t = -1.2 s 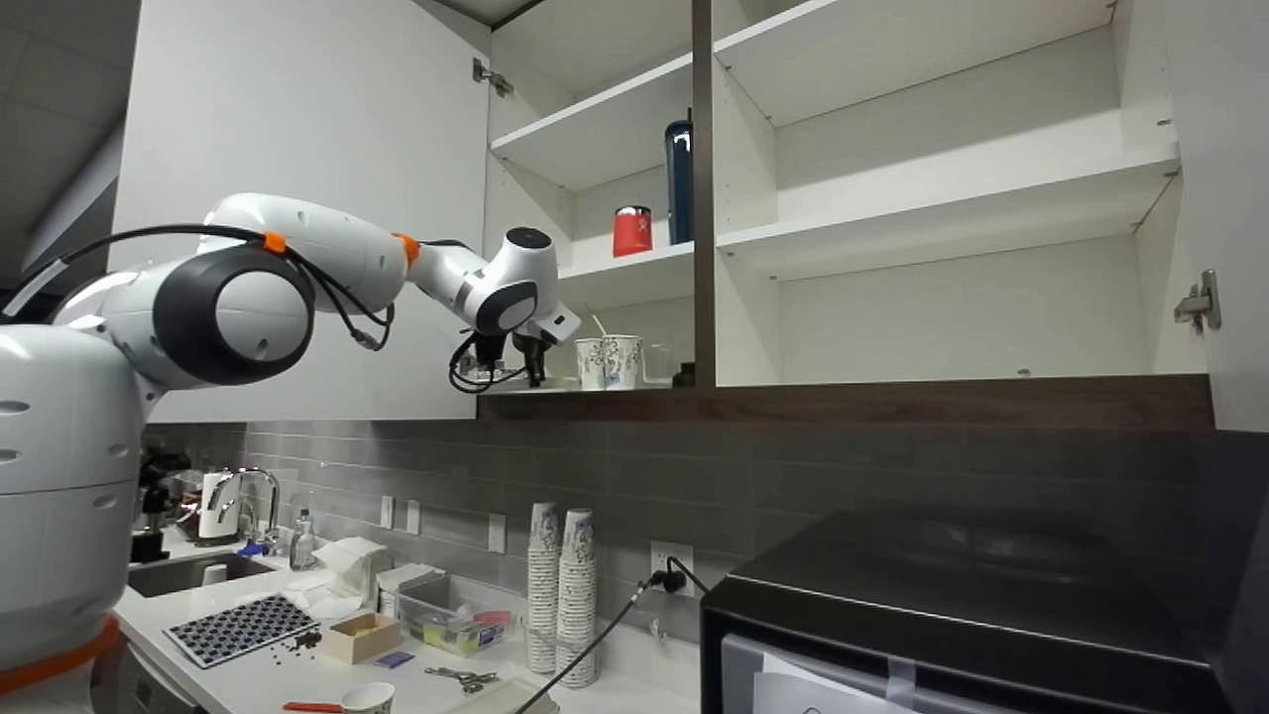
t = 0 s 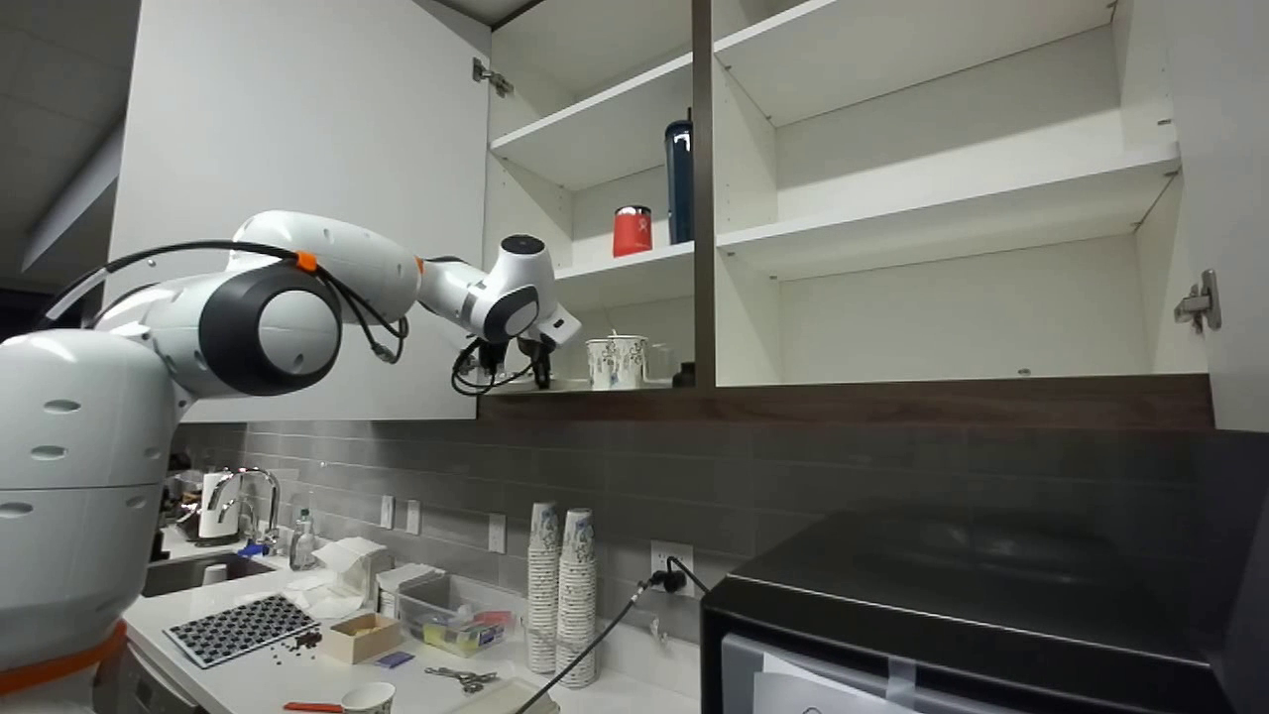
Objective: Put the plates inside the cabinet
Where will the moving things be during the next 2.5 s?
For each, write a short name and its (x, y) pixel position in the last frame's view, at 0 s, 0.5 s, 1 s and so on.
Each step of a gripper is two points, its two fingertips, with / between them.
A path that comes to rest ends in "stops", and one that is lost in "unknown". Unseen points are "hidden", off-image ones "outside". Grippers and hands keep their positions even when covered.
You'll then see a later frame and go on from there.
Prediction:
gripper: (545, 389)/(545, 388) (545, 392)/(544, 380) (544, 389)/(540, 360) (532, 378)/(525, 346) (518, 356)/(508, 321) (517, 345)/(495, 310)

